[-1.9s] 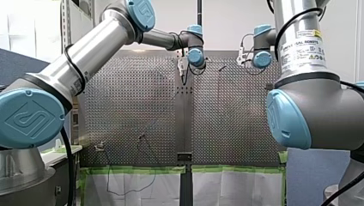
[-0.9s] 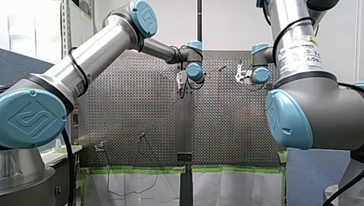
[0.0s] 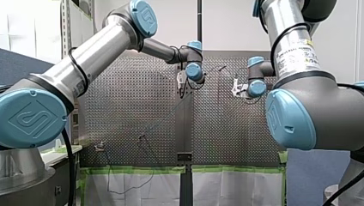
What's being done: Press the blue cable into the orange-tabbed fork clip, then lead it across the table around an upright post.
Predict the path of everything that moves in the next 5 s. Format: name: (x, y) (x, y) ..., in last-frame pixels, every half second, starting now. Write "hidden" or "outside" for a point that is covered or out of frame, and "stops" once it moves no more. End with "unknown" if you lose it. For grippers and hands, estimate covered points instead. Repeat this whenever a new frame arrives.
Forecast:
blue cable: (161, 129) (162, 129) (164, 127) (167, 125) (170, 124) (174, 121) (177, 119) (179, 119) (181, 118) (183, 117) (185, 117)
robot's right gripper: (249, 94) (249, 100) (250, 104) (252, 116) (254, 123) (260, 129) (265, 142) (272, 147) (275, 148) (275, 156) (274, 159)

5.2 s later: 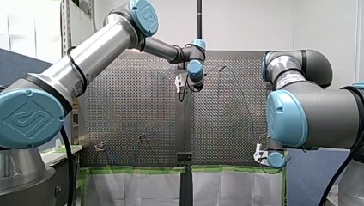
robot's left gripper: (199, 85) (197, 86) (198, 88) (198, 81) (207, 65) (218, 52) (217, 65) (214, 65) (209, 65) stops

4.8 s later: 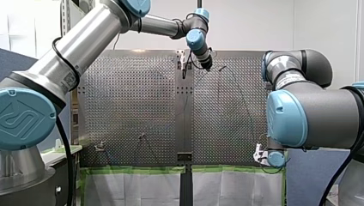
robot's left gripper: (209, 66) (206, 64) (203, 53) (197, 41) (192, 30) (193, 52) (193, 67) (190, 76) (182, 86) (170, 96) (161, 110)

